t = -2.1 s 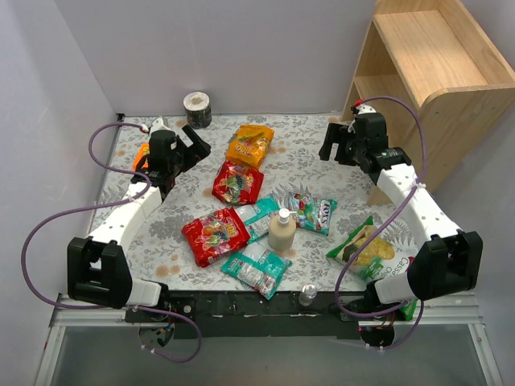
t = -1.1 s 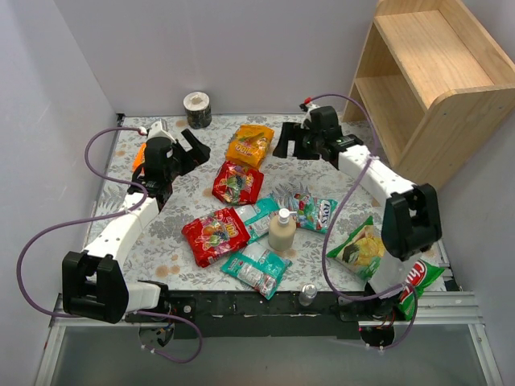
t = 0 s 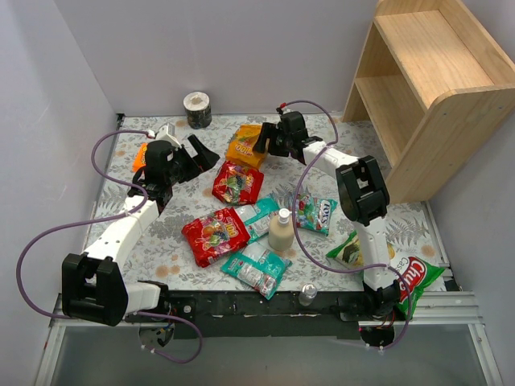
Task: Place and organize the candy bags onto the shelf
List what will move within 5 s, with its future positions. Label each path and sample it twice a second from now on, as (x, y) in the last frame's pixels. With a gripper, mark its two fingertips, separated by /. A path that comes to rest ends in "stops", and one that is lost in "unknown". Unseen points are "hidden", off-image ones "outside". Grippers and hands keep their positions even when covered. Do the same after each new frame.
orange candy bag: (249, 146) (249, 145) (254, 129) (271, 96) (324, 43) (389, 24) (425, 15) (413, 24) (414, 26) (419, 28) (420, 29)
robot's left gripper: (197, 167)/(218, 155) (197, 167)/(218, 155) (197, 167)/(218, 156) (197, 168)/(218, 157) (201, 169)/(222, 159) (204, 169)/(225, 160) stops
robot's right gripper: (255, 149)/(269, 151) (258, 149)/(262, 150) (261, 144)/(261, 144) (274, 99)/(274, 99) (332, 37)/(332, 37) (408, 16)/(408, 16) (429, 12)/(429, 12) (422, 7)/(439, 15) (433, 4)/(444, 10) (404, 11)/(425, 20) (404, 18)/(424, 27)

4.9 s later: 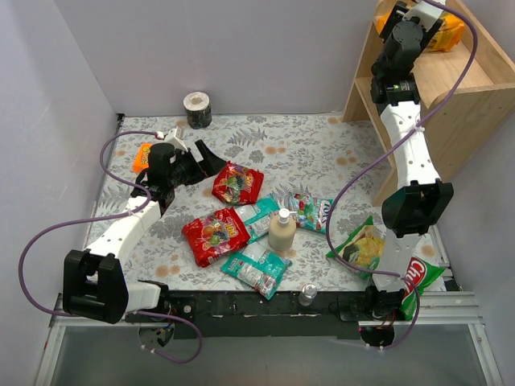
orange candy bag: (420, 29) (423, 28) (425, 27) (424, 25) (423, 22) stops
red candy bag: (237, 183) (237, 183) (237, 183) (237, 183) (237, 183) (237, 183) (237, 183) (237, 183) (237, 183) (245, 180) (255, 174)
robot's left gripper: (205, 171)/(226, 162) (205, 171)/(226, 162) (207, 173)/(228, 164) (207, 173)/(228, 164) (207, 173)/(228, 164) (207, 173)/(228, 164) (207, 172)/(228, 164) (206, 173)/(227, 164) (204, 183)/(223, 171) (218, 189)/(225, 184) (244, 172)/(255, 168)
robot's right gripper: (404, 18)/(424, 27) (398, 22)/(420, 30) (405, 36)/(426, 45) (405, 37)/(422, 46) (403, 28)/(419, 36) (398, 22)/(414, 30) (391, 21)/(416, 31) (374, 26)/(406, 33) (292, 94)/(315, 84) (277, 147)/(293, 141) (278, 155)/(295, 151)

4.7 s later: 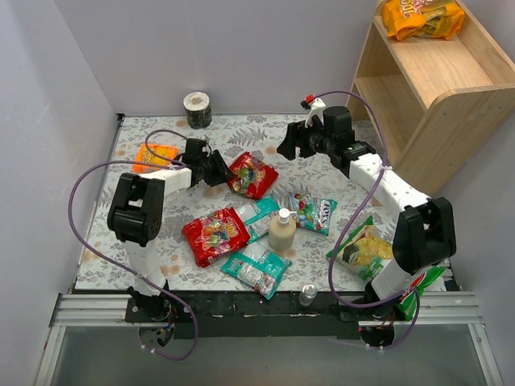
red candy bag: (252, 175) (257, 173) (263, 171) (269, 168) (269, 168) (270, 159) (273, 128) (295, 65) (363, 22) (426, 23) (469, 30)
robot's left gripper: (228, 180)/(234, 176) (246, 171)/(261, 166) (239, 160)/(260, 154) (232, 164)/(254, 156) (232, 162)/(255, 155) (232, 159)/(256, 153) (224, 161)/(249, 154) (207, 165)/(232, 155) (210, 166)/(235, 156) (214, 167)/(238, 159) (216, 170)/(240, 161)
robot's right gripper: (278, 149)/(294, 144) (285, 159)/(303, 157) (279, 160)/(295, 159) (277, 163)/(290, 162) (276, 166)/(286, 166) (279, 166)/(279, 166) (282, 128)/(282, 128) (298, 71)/(298, 71) (362, 27)/(362, 27) (443, 19)/(443, 19) (457, 38)/(457, 38)

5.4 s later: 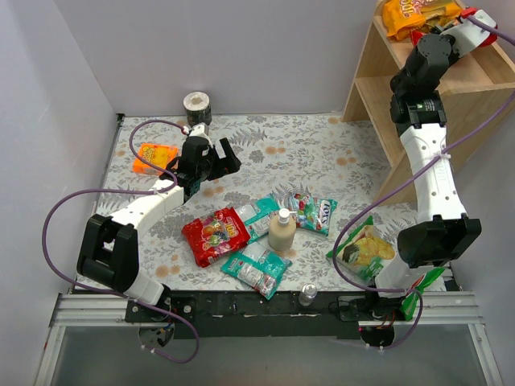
red candy bag: (455, 36) (451, 42) (451, 44) (450, 44) (449, 45) (446, 42) stops
robot's left gripper: (215, 169)/(240, 162) (215, 169)/(239, 162) (215, 169)/(239, 162) (215, 169)/(239, 161) (214, 169)/(239, 162) (213, 169)/(239, 162) (213, 169)/(238, 162) (213, 167)/(238, 159) (209, 168)/(233, 158) (196, 195)/(220, 178) (197, 191)/(220, 175)
robot's right gripper: (447, 41)/(447, 41) (437, 35)/(451, 50) (446, 34)/(465, 60) (463, 22)/(480, 48) (455, 38)/(468, 54) (455, 35)/(465, 48) (452, 30)/(463, 46) (439, 15)/(463, 40) (409, 13)/(439, 24) (259, 117)/(277, 107) (243, 192)/(255, 186)

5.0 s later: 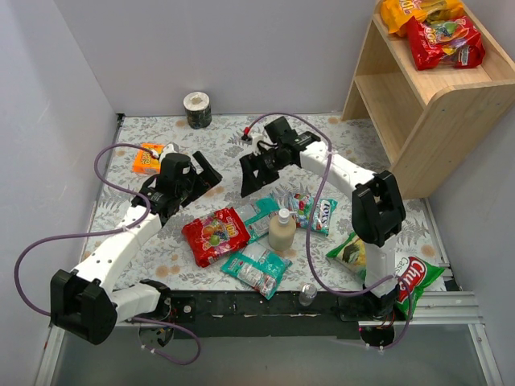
red candy bag: (215, 236) (215, 236) (215, 233) (217, 224) (220, 217) (221, 216) (232, 202) (254, 171) (260, 164) (257, 162) (254, 161)
teal and silver candy bag: (253, 220) (253, 220) (254, 219) (259, 215) (265, 211) (265, 211) (274, 205) (295, 193) stops
teal Fox's candy bag: (311, 212) (311, 212) (311, 212) (316, 211) (320, 209) (320, 209) (327, 209) (343, 208) stops
robot's left gripper: (197, 191)/(220, 175) (199, 192)/(222, 176) (198, 188)/(220, 171) (201, 181)/(224, 166) (195, 196)/(218, 179) (187, 235)/(209, 216) (213, 217)/(223, 206) (243, 185)/(249, 174) (253, 187)/(262, 176) (240, 168)/(254, 156) (230, 173)/(246, 162)
robot's right gripper: (241, 195)/(253, 188) (232, 218)/(243, 212) (237, 220)/(237, 220) (254, 183)/(254, 183) (264, 163)/(268, 163) (261, 156)/(271, 155) (263, 167)/(273, 166) (266, 169)/(279, 168) (271, 172)/(286, 175) (266, 169)/(280, 173) (263, 161)/(275, 164)

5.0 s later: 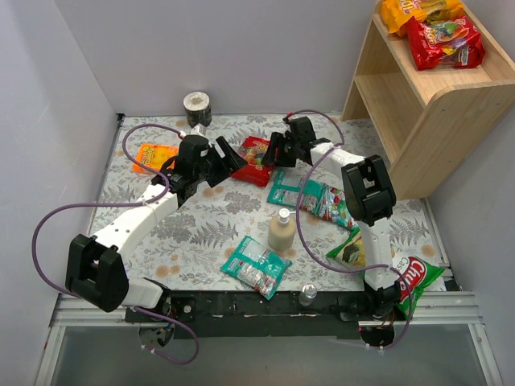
red candy bag: (254, 161) (258, 148) (270, 113) (312, 64) (409, 44) (451, 56) (455, 62) (452, 62) (450, 63) (452, 68) (452, 68)
robot's left gripper: (230, 173)/(246, 162) (226, 176)/(244, 165) (220, 184)/(238, 173) (219, 188)/(237, 177) (222, 188)/(240, 177) (224, 190)/(241, 179) (225, 192)/(243, 182) (226, 192)/(244, 183) stops
robot's right gripper: (263, 161)/(275, 164) (267, 158)/(267, 158) (274, 116)/(274, 116) (318, 54)/(318, 54) (413, 29)/(413, 29) (466, 38)/(466, 38) (474, 47)/(474, 47) (477, 40)/(477, 40) (480, 36)/(495, 49) (501, 44)/(513, 56) (484, 29)/(500, 44)

